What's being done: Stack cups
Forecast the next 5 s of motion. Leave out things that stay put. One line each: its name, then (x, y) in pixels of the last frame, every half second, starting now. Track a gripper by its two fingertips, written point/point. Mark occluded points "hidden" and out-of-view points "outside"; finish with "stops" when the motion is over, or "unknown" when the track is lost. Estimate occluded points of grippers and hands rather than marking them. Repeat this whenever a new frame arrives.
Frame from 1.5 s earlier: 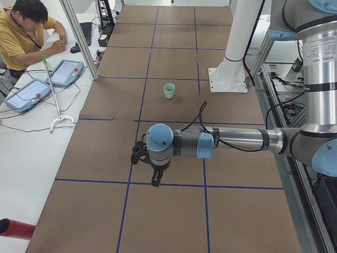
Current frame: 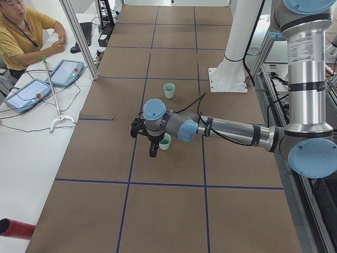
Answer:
pale green cup: (164, 142) (164, 142) (164, 142) (164, 142) (161, 128) (161, 112) (163, 99) (166, 86) (167, 84) (169, 87) (169, 89)
robot gripper: (153, 157)/(155, 150) (157, 155)/(159, 148) (162, 154)/(163, 145) (163, 150)/(164, 145) (161, 132)/(161, 130) (161, 116)/(162, 113) (164, 102)/(165, 100) (167, 88)/(168, 86) (169, 85)/(170, 82) (169, 87)/(172, 84) (163, 107)/(166, 102)

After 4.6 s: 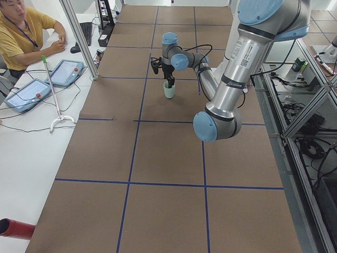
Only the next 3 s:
robot gripper: (170, 88)/(172, 84) (161, 114)/(164, 109) (152, 139)/(155, 134) (149, 165)/(152, 160) (159, 189)/(162, 184) (161, 190)/(163, 185) (162, 191)/(164, 186)

